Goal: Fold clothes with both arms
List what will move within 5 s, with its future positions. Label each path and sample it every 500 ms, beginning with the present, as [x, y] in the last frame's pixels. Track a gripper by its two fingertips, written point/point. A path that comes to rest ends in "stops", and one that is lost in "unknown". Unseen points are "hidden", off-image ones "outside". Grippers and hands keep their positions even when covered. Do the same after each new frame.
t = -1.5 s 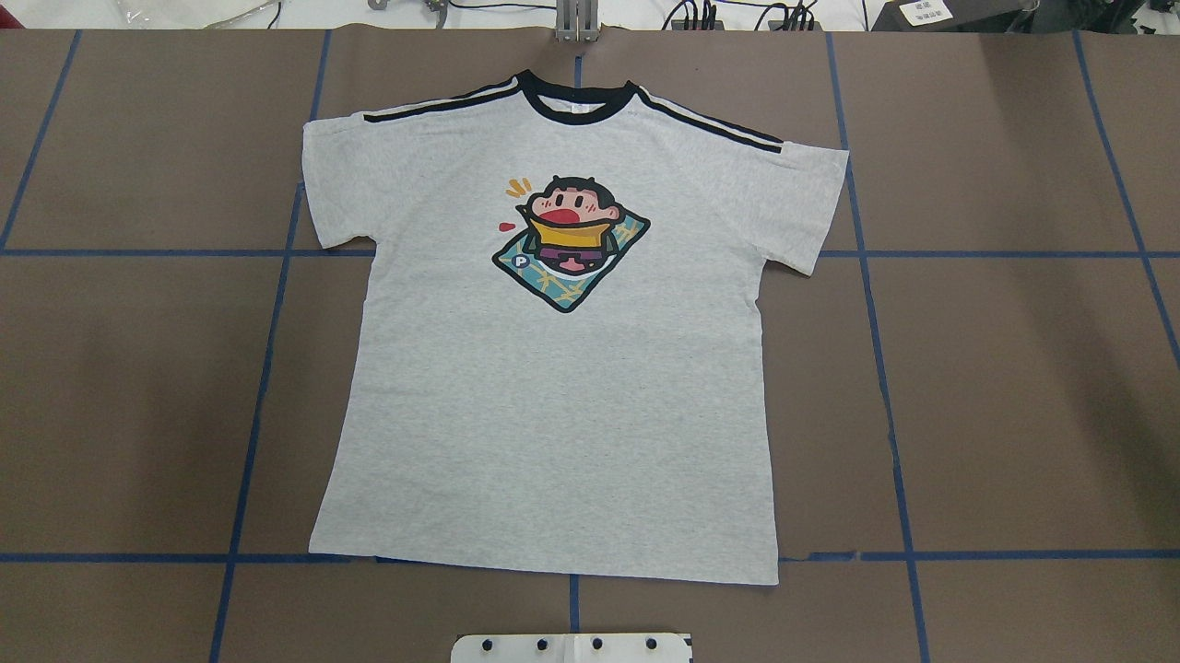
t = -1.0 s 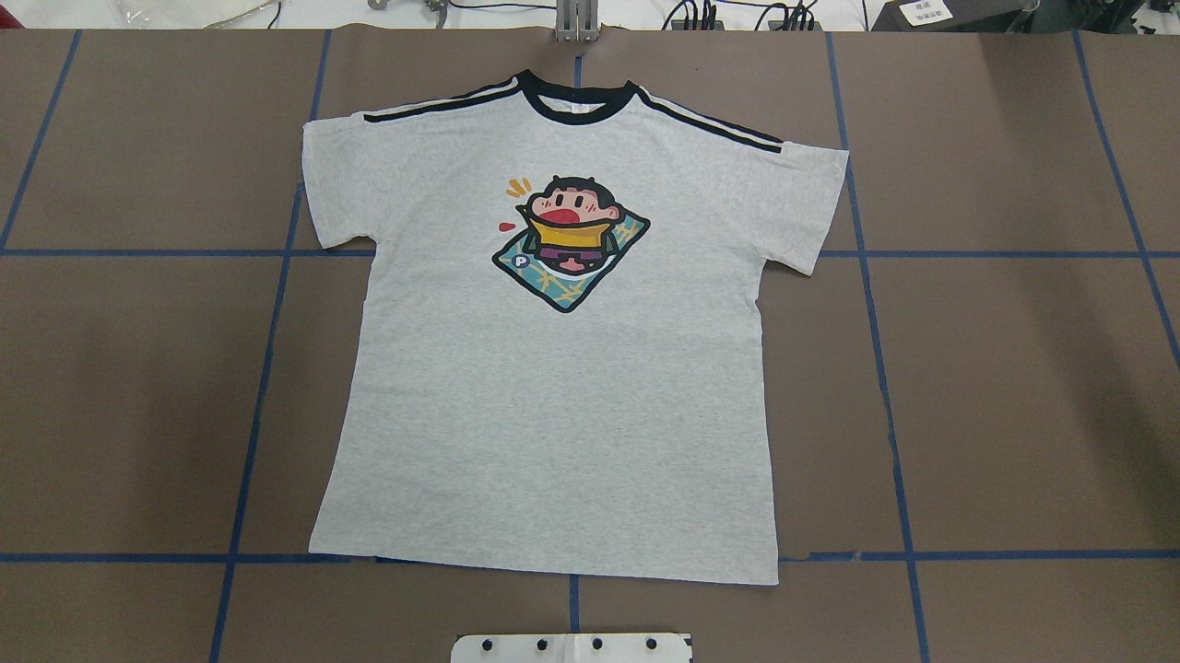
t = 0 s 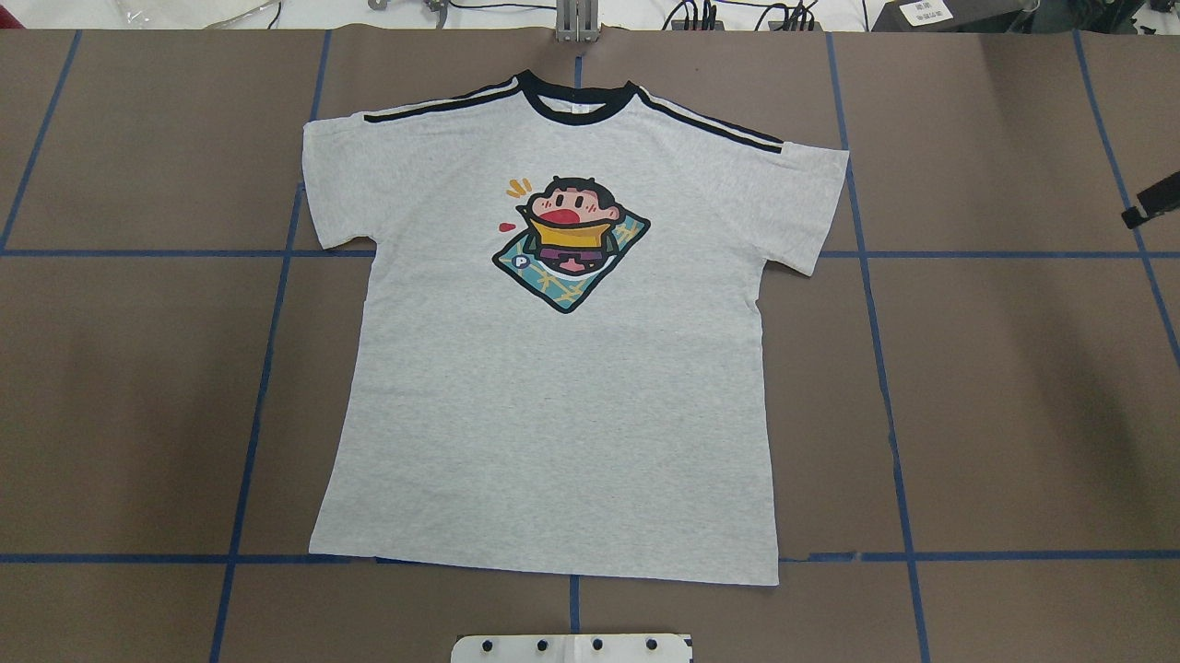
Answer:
robot's right gripper: [1025, 178]/[1090, 170] [882, 109]/[942, 121] [827, 120]/[883, 139] [825, 140]/[875, 156] [830, 148]/[862, 158] [839, 155]/[846, 157] [817, 135]/[817, 135] [715, 138]/[716, 138] [684, 130]/[684, 130] [686, 125]/[702, 131] [686, 99]/[743, 123]

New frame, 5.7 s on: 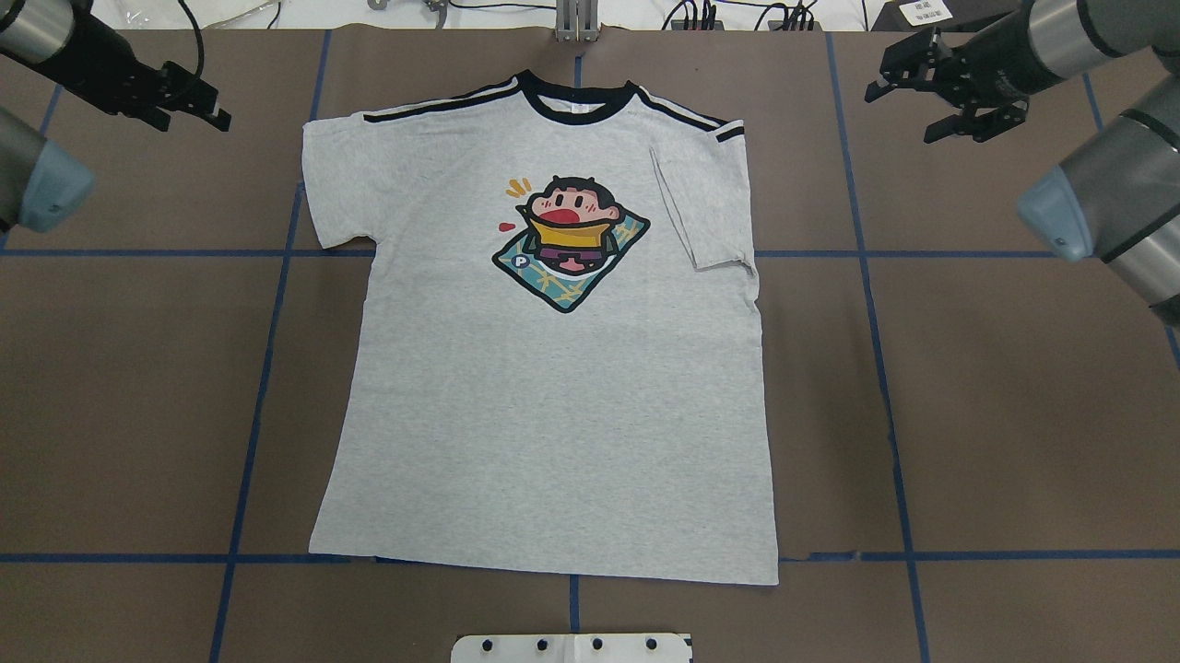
robot's left gripper: [170, 124]/[225, 125] [250, 114]/[302, 113] [279, 127]/[321, 128] [290, 129]/[313, 130] [299, 125]/[318, 126] [303, 128]/[318, 129] [307, 123]/[307, 123] [323, 93]/[323, 93] [435, 113]/[435, 113] [453, 103]/[454, 103] [450, 110]/[486, 102]
robot's right gripper: [867, 99]/[921, 136] [935, 136]/[988, 176] [961, 156]/[1014, 196] [965, 157]/[1018, 196] [967, 156]/[1021, 195] [965, 154]/[1019, 193] [966, 156]/[1020, 195] [966, 156]/[1020, 195] [967, 157]/[1020, 196] [968, 158]/[1022, 197] [902, 171]/[962, 208]

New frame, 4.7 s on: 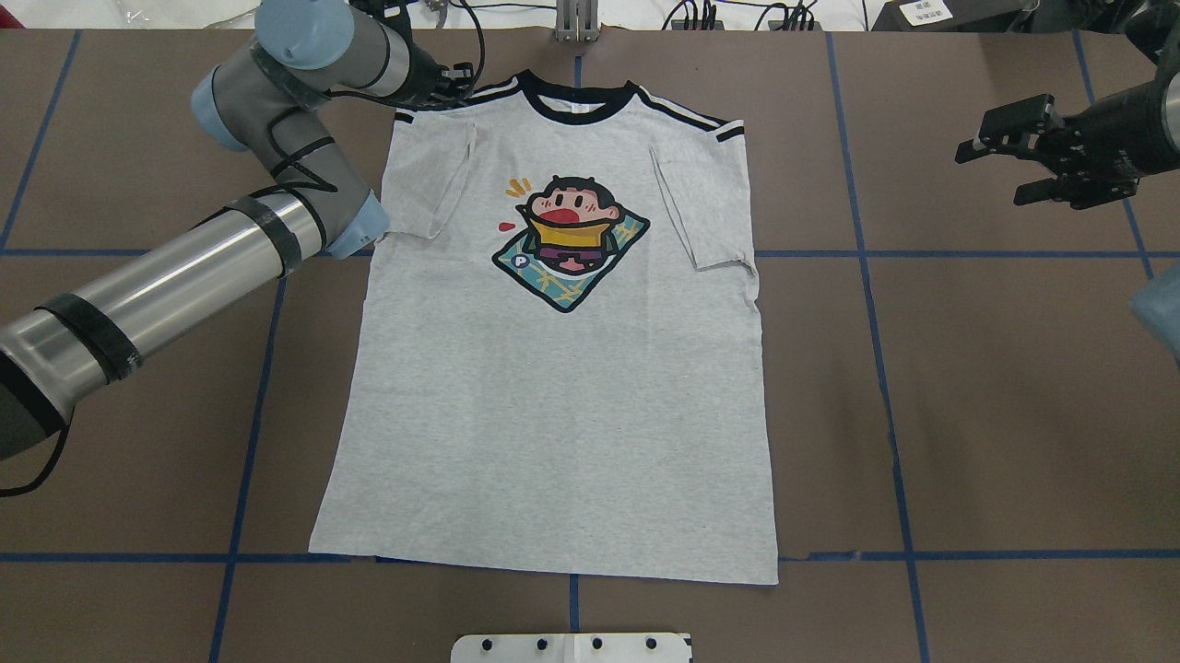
robot's left gripper: [457, 101]/[463, 100] [446, 139]/[492, 127] [411, 225]/[456, 209] [371, 270]/[421, 251] [374, 281]/[424, 262] [377, 282]/[427, 263] [375, 282]/[425, 264] [370, 286]/[419, 268] [359, 309]/[409, 291] [314, 420]/[366, 400] [306, 514]/[366, 490]
robot's right gripper: [956, 158]/[1011, 196] [839, 203]/[905, 238] [712, 370]/[780, 409] [695, 509]/[758, 559] [717, 555]/[779, 610] [738, 557]/[798, 611] [742, 560]/[794, 609] [756, 563]/[777, 582] [761, 564]/[763, 565] stops

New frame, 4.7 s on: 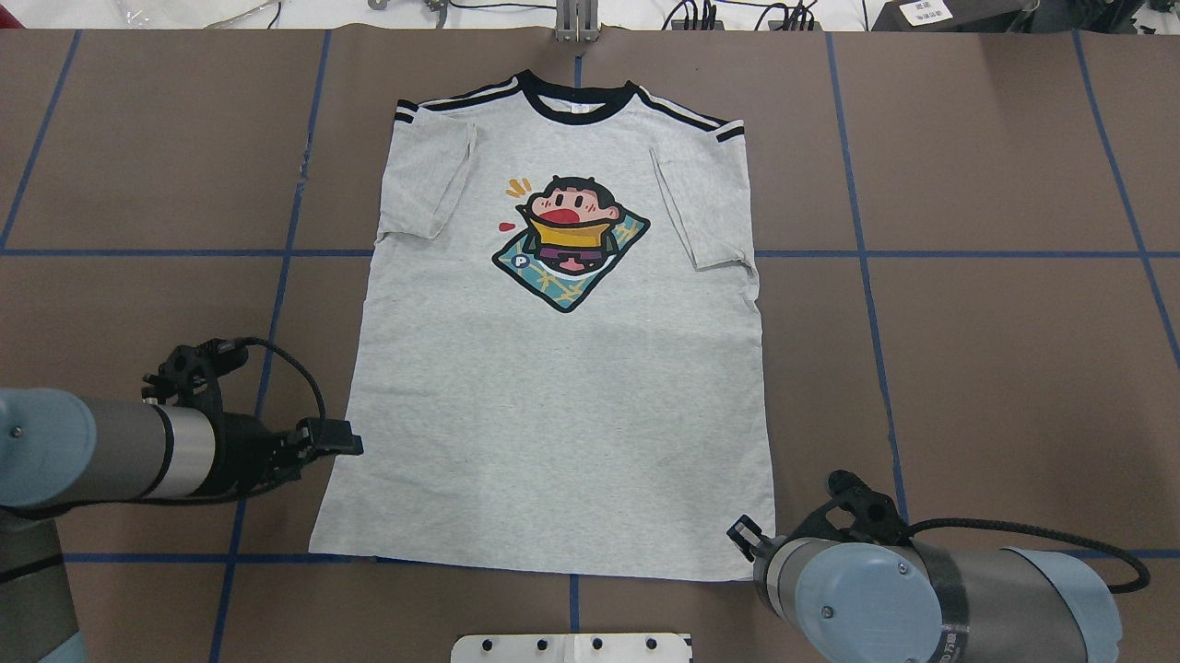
grey printed T-shirt: [562, 341] [562, 341] [562, 341] [562, 341] [562, 341] [561, 347] [568, 384] [573, 390] [573, 352] [573, 292] [576, 266]
robot's left gripper: [303, 464]/[360, 442] [305, 529]/[365, 505] [303, 541]/[360, 519] [304, 552]/[354, 533] [320, 547]/[335, 541] [330, 556]/[332, 555] [339, 596]/[341, 595] [348, 587]/[349, 587] [373, 414]/[374, 413] [369, 260]/[370, 260] [387, 200]/[388, 200]
robot's right gripper: [762, 563]/[764, 565] [762, 563]/[763, 564] [762, 562]/[763, 563] [760, 562]/[762, 563] [759, 561]/[761, 562] [762, 561]/[763, 562] [793, 616]/[795, 617] [810, 603]/[812, 605] [784, 469]/[785, 471] [781, 320]/[783, 321] [780, 243]/[782, 244]

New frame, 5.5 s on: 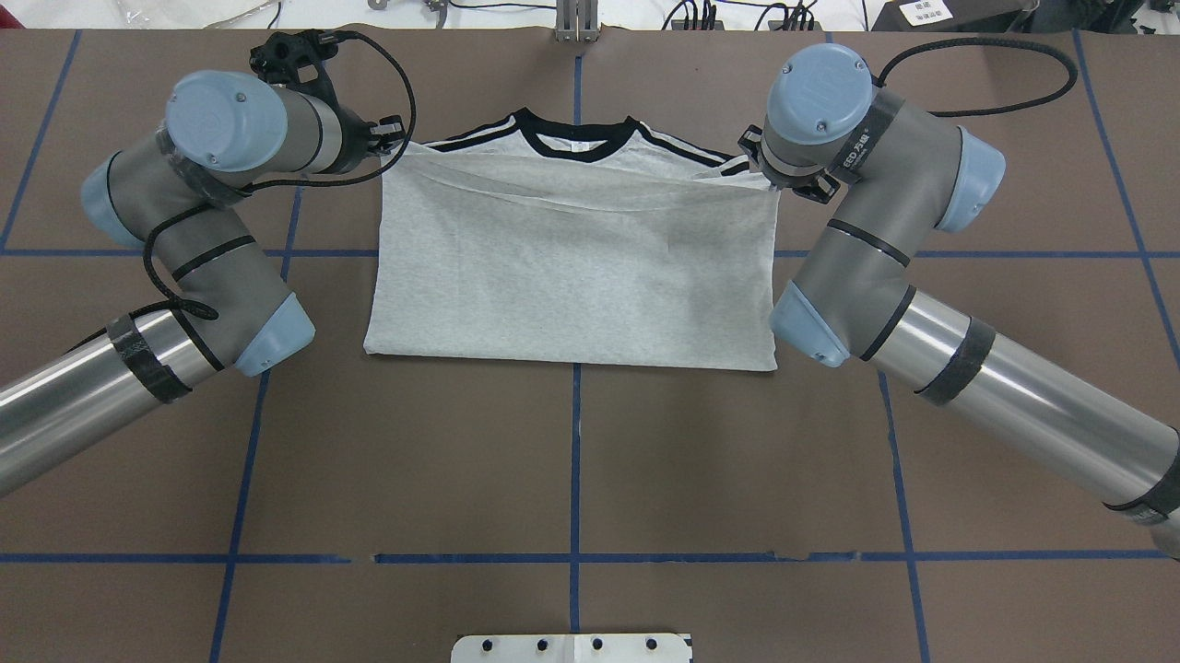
grey printed T-shirt: [575, 250] [568, 243] [568, 243] [568, 243] [568, 243] [568, 243] [568, 243] [570, 245] [587, 271] [637, 352] [690, 480]
robot's left gripper: [382, 147]/[383, 147] [376, 137]/[378, 137] [351, 118]/[370, 113] [347, 120]/[372, 113] [338, 138]/[373, 130] [334, 132]/[372, 123] [331, 129]/[369, 120] [326, 132]/[364, 123] [329, 137]/[367, 127] [315, 203]/[367, 185] [306, 287]/[360, 261]
robot's right gripper: [779, 181]/[780, 182] [769, 171]/[771, 172] [746, 153]/[763, 164] [729, 194]/[788, 229] [731, 267]/[781, 314] [739, 310]/[783, 356] [748, 334]/[775, 362] [757, 349]/[758, 350] [785, 373]/[786, 374] [806, 515]/[807, 516] outside

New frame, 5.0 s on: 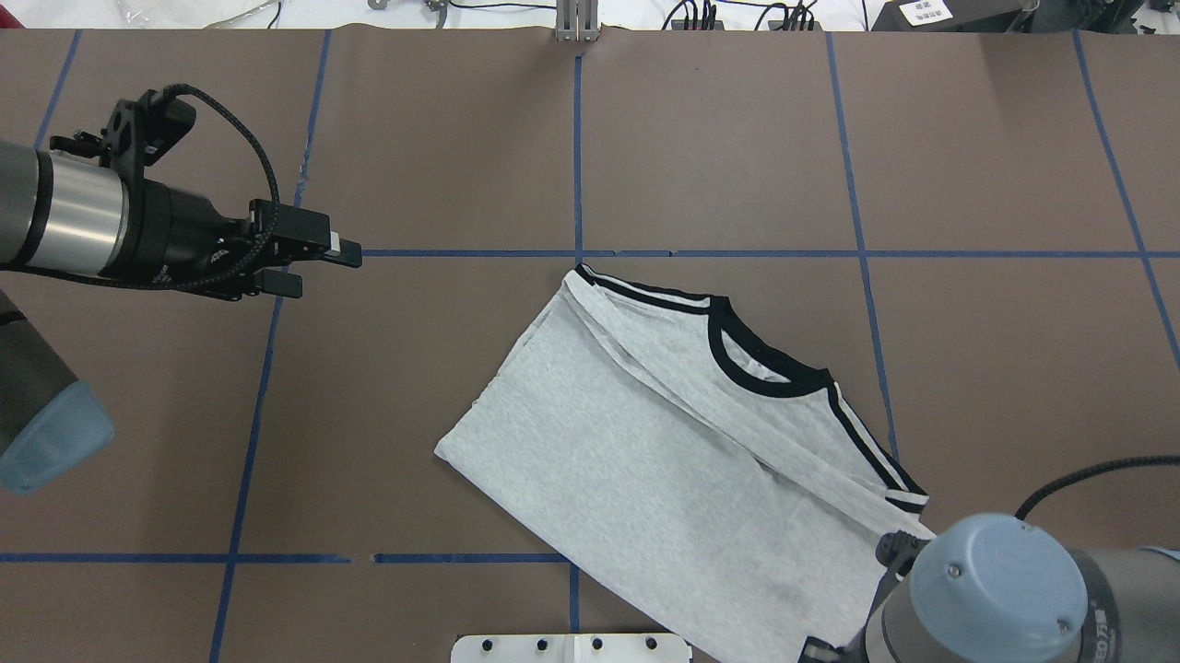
grey printed T-shirt: [690, 479] [701, 514] [701, 514] [701, 514] [701, 514] [701, 514] [688, 505] [660, 486] [603, 401] [551, 322] [548, 319]
robot's left gripper: [305, 285]/[359, 258] [342, 364]/[402, 335] [392, 446]/[455, 414] [424, 504]/[483, 473] [441, 491]/[488, 466] [443, 487]/[479, 468] [446, 465]/[446, 465] [427, 404]/[427, 404] [426, 221]/[427, 221] [459, 112]/[461, 111] [424, 139]/[458, 119]
robot's right gripper: outside outside [755, 522]/[826, 584] [781, 347]/[850, 400] [792, 321]/[860, 371] [788, 319]/[855, 367] [786, 319]/[853, 367] [779, 314]/[845, 362] [765, 304]/[832, 353] [762, 296]/[829, 345] [718, 298]/[784, 345]

